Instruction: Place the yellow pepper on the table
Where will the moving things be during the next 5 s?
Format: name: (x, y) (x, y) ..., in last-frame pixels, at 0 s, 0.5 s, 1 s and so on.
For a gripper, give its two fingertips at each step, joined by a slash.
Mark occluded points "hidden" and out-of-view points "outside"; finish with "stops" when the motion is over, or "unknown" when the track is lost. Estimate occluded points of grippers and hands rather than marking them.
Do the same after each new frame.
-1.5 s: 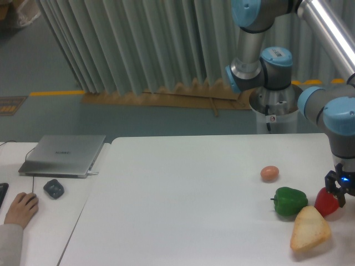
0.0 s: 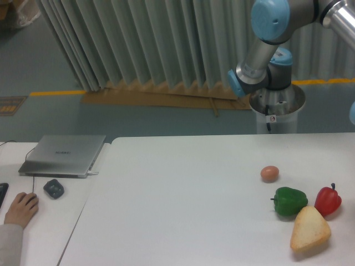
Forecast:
yellow bell pepper: hidden hidden hidden hidden hidden hidden hidden hidden hidden (354, 193) (344, 188)
gripper: outside outside outside outside outside outside outside outside outside outside outside/(336, 178)

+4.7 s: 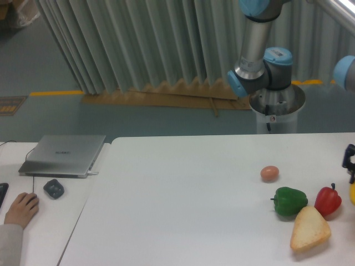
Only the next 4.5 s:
yellow bell pepper: (354, 193) (336, 186) (320, 180) (310, 175) (310, 177) (314, 183) (322, 177) (326, 169) (325, 177) (315, 186)
red bell pepper: (328, 201) (328, 201) (332, 203) (343, 207) (347, 206) stops
green bell pepper: (290, 201) (290, 201) (289, 201) (288, 201) (288, 201) (286, 201) (283, 201) stops
gripper: outside (345, 186)/(325, 177) (334, 181)/(318, 171) (321, 176)/(308, 164) (324, 176)/(311, 164) (324, 186)/(311, 174) (328, 188)/(307, 170) (329, 189)/(306, 171) (314, 188)/(290, 171) (302, 169)/(279, 152)

